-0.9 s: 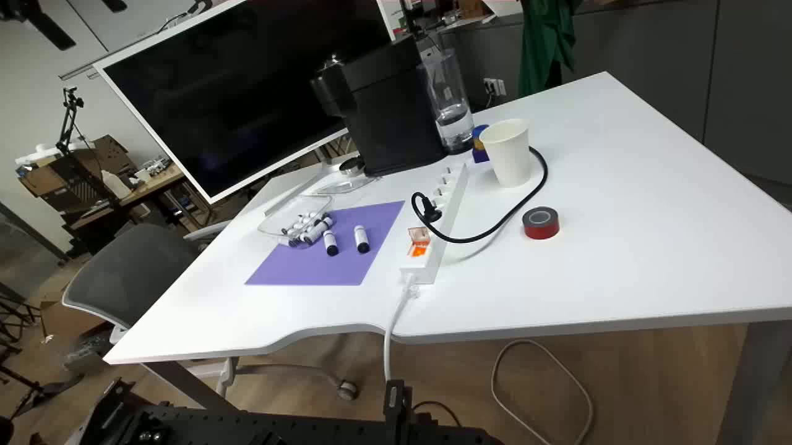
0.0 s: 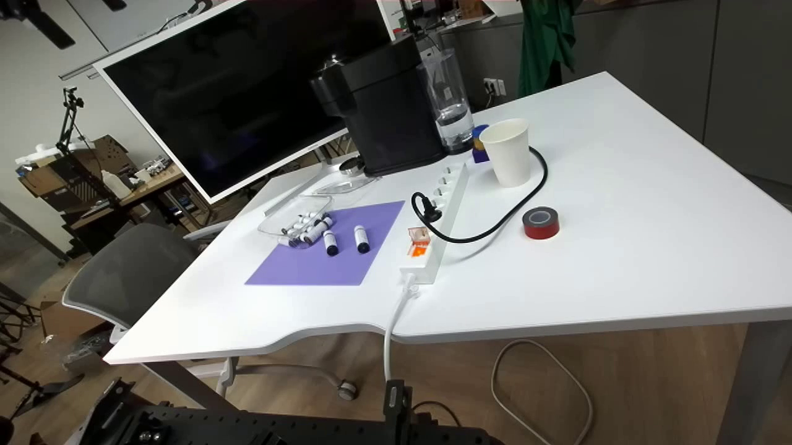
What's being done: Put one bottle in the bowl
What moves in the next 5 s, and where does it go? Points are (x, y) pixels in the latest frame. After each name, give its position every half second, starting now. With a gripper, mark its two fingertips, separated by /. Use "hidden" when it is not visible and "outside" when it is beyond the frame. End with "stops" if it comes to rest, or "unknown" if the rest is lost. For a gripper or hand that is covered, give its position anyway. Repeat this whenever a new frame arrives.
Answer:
small white bottle with dark cap: (361, 239) (361, 239) (361, 239) (361, 239) (361, 239) (361, 239) (361, 239) (361, 239) (361, 239) (366, 235) (360, 220)
gripper: (119, 6)/(71, 42) (175, 16)/(131, 52) (263, 62)/(219, 97) (281, 71)/(238, 105) (329, 116)/(288, 141) (361, 163)/(323, 186) (371, 189)/(333, 211) (375, 204)/(338, 225) (380, 222)/(350, 241) (377, 231)/(365, 239) (369, 223)/(359, 229)

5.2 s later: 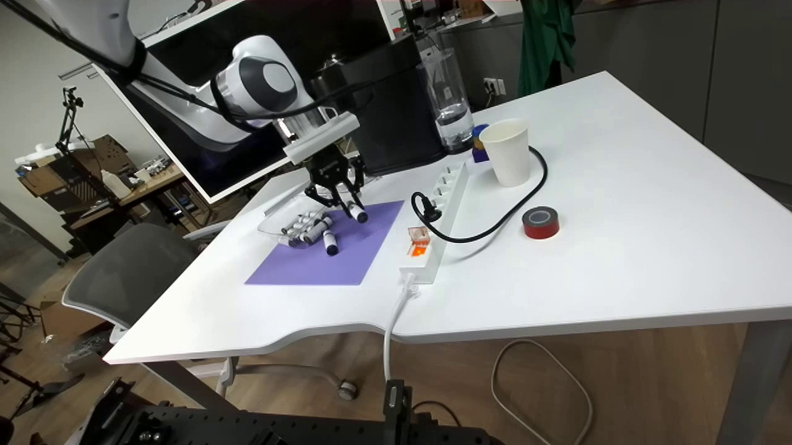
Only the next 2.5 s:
small white bottle with dark cap: (355, 211) (323, 174) (292, 192) (284, 210) (297, 227) (297, 227)
gripper: (362, 208)/(352, 215) (327, 171)/(319, 178) (293, 189)/(284, 196) (289, 208)/(280, 214) (296, 202)/(270, 217) (291, 189)/(249, 202)

